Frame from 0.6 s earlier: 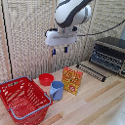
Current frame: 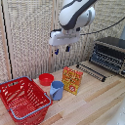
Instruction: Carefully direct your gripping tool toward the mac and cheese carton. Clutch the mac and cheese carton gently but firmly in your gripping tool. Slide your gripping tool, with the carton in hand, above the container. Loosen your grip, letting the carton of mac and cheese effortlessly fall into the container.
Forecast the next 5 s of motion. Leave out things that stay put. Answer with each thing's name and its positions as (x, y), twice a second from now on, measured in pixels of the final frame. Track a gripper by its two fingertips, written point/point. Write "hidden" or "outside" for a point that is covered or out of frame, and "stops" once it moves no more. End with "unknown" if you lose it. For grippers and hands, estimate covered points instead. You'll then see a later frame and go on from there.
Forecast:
orange and yellow mac and cheese carton: (72, 81) (72, 81) (72, 81) (73, 80) (73, 78) (74, 77) (76, 69) (73, 57) (64, 49) (54, 46) (40, 55)
gripper: (69, 51)/(59, 53) (73, 57)/(65, 59) (76, 64)/(69, 68) (77, 72)/(71, 76) (77, 72)/(70, 76) (76, 72)/(73, 73) (79, 61)/(76, 62) (75, 49)/(72, 50) (65, 39)/(62, 40) (54, 37)/(51, 37) (41, 46)/(37, 46)

